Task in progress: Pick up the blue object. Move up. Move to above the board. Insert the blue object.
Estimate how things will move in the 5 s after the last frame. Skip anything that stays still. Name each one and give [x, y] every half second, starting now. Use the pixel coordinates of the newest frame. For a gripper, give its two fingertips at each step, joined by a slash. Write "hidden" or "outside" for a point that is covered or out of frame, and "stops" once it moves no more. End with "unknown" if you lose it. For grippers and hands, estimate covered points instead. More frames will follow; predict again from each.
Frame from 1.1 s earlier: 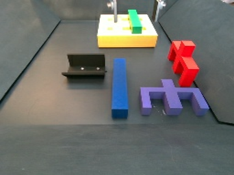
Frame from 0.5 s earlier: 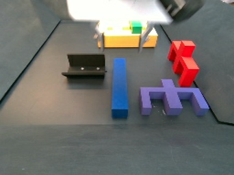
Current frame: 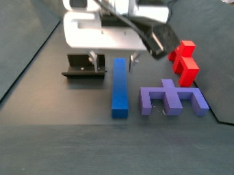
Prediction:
blue rectangular bar: [120, 88] [120, 88] [121, 88] [121, 87] [121, 86] [120, 81] [120, 74] hidden hidden hidden hidden
gripper: [98, 70]/[129, 71] [105, 77]/[134, 79] [114, 81]/[127, 82] [114, 79]/[126, 80] [114, 79]/[126, 80] [113, 78]/[125, 79] [111, 58]/[125, 60] outside outside outside outside

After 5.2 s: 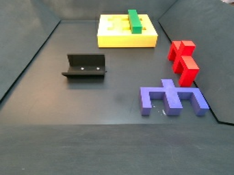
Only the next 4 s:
blue rectangular bar: hidden hidden [115, 1] [115, 13] [116, 18] [118, 20] stops
gripper: outside outside outside [107, 10]/[116, 9] [112, 18]/[120, 18] [112, 18]/[121, 18] [112, 17]/[120, 17] [113, 19]/[121, 19] [112, 19]/[121, 20]

